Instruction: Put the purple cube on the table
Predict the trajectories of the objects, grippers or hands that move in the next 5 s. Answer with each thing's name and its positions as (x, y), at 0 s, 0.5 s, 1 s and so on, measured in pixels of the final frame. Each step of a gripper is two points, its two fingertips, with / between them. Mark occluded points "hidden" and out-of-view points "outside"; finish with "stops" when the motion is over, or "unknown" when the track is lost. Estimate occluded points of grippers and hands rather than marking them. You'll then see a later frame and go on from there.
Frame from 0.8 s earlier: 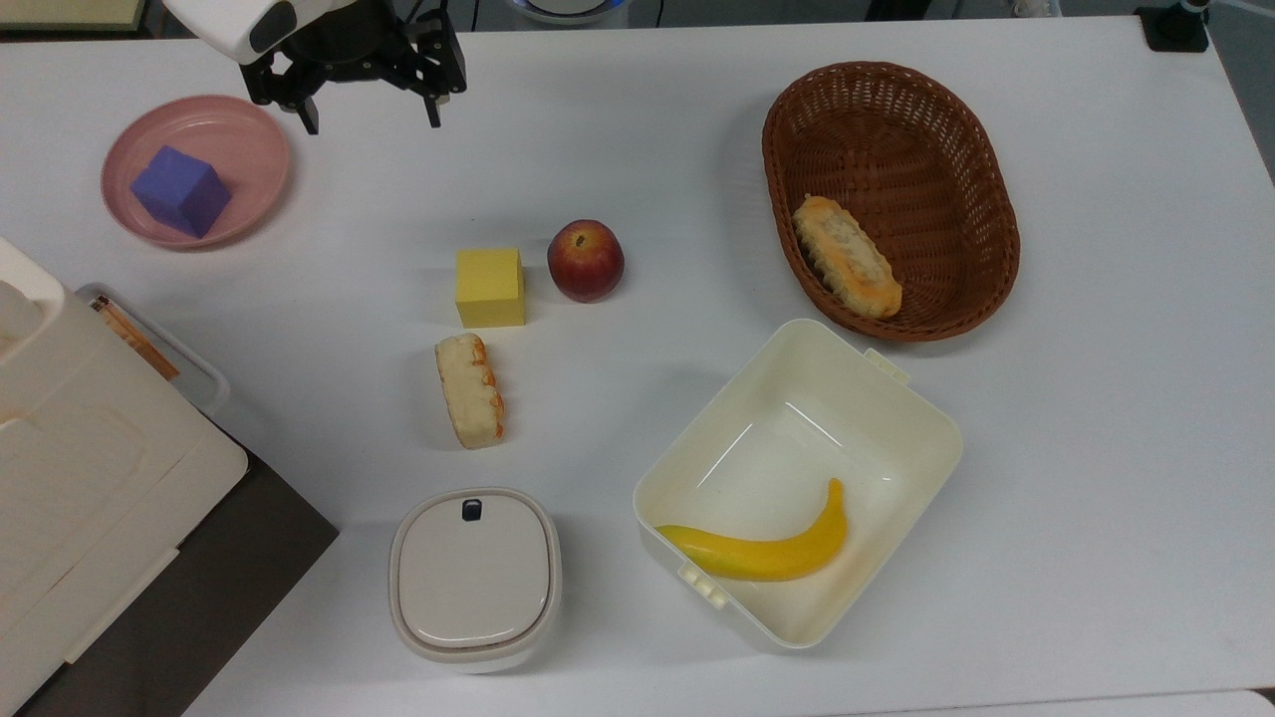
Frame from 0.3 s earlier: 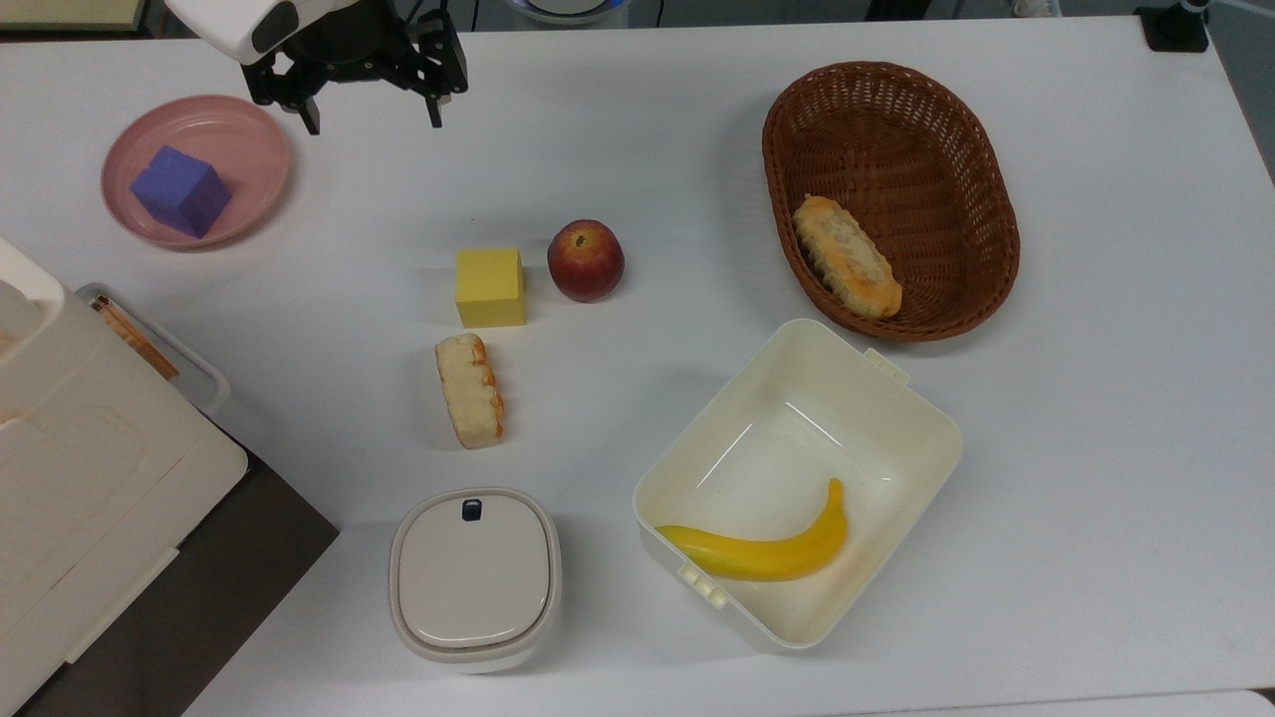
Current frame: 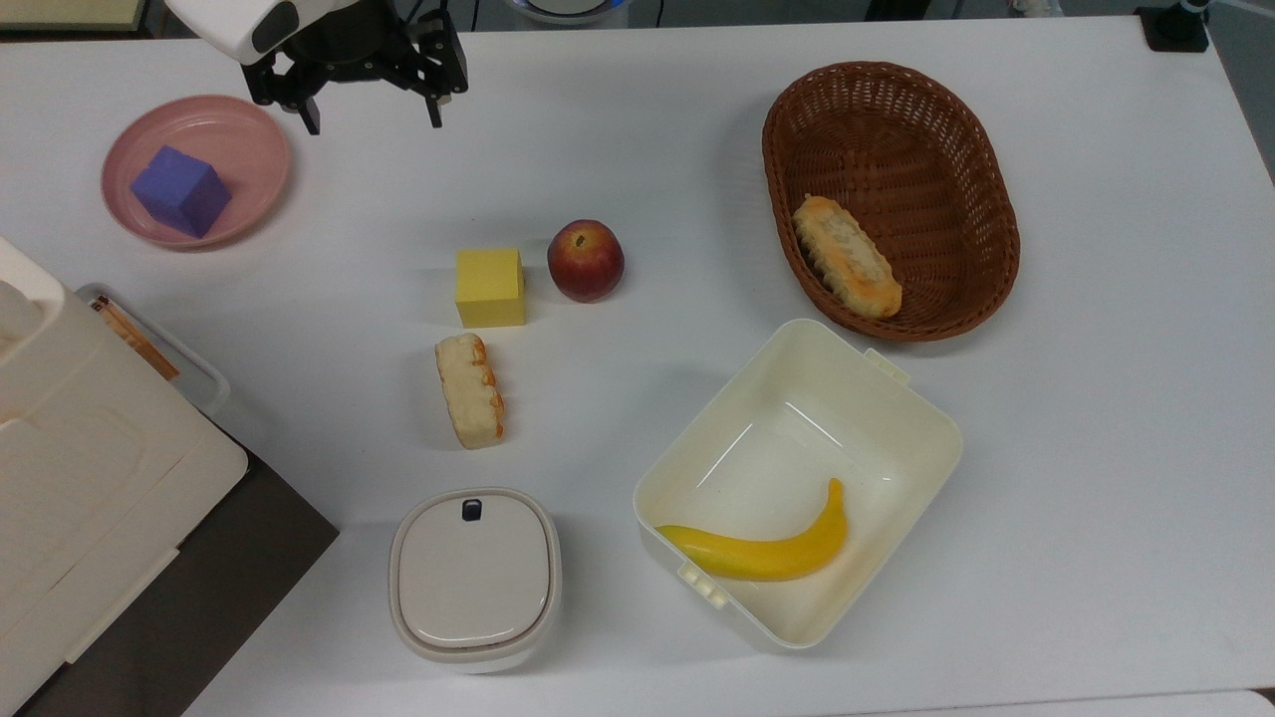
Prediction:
gripper: (319, 125)/(430, 119) (319, 125)/(430, 119) (310, 116)/(422, 109) (302, 113)/(415, 105) (228, 90)/(336, 92) (171, 108)/(265, 120) (137, 167)/(219, 184) (111, 164)/(193, 184) (133, 167)/(210, 185) (151, 175)/(198, 185) (161, 168)/(210, 177)

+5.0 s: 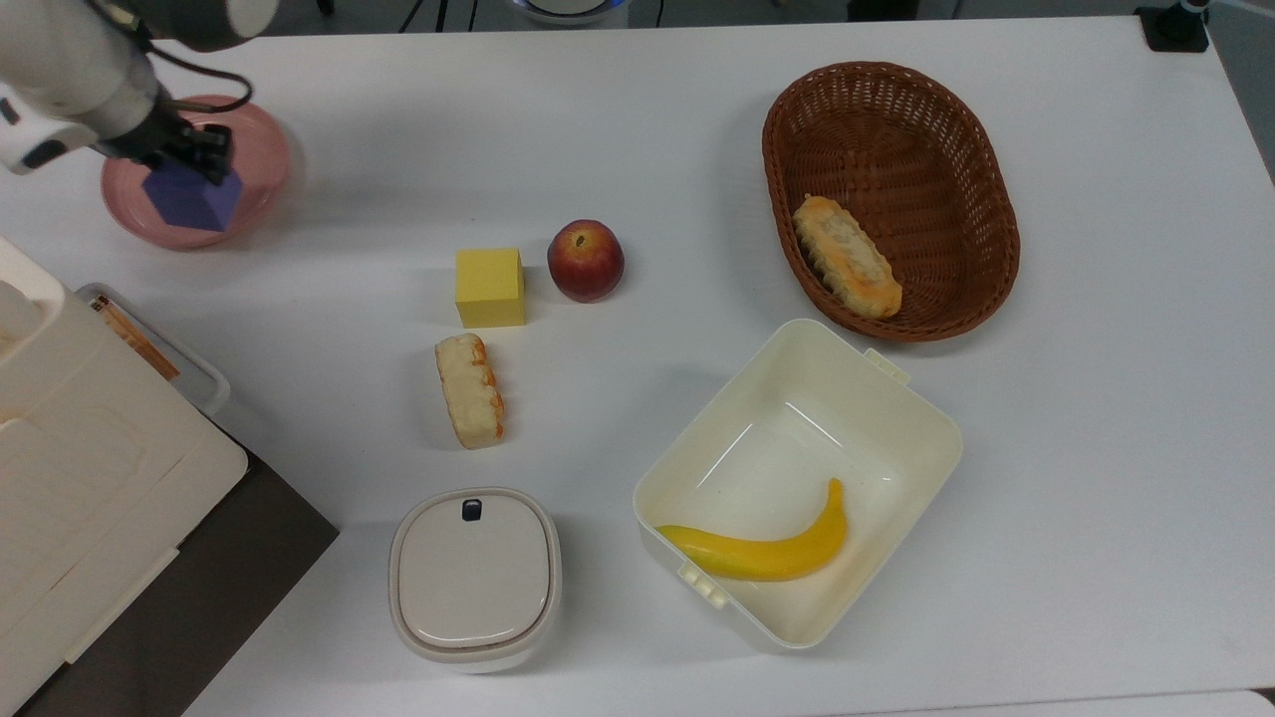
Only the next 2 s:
purple cube: (193, 187) (290, 195) (310, 229) (325, 255) (325, 255)
gripper: (165, 168)/(214, 177) (262, 178)/(324, 182) (290, 190)/(387, 199) (308, 175)/(411, 182) (347, 160)/(455, 167)

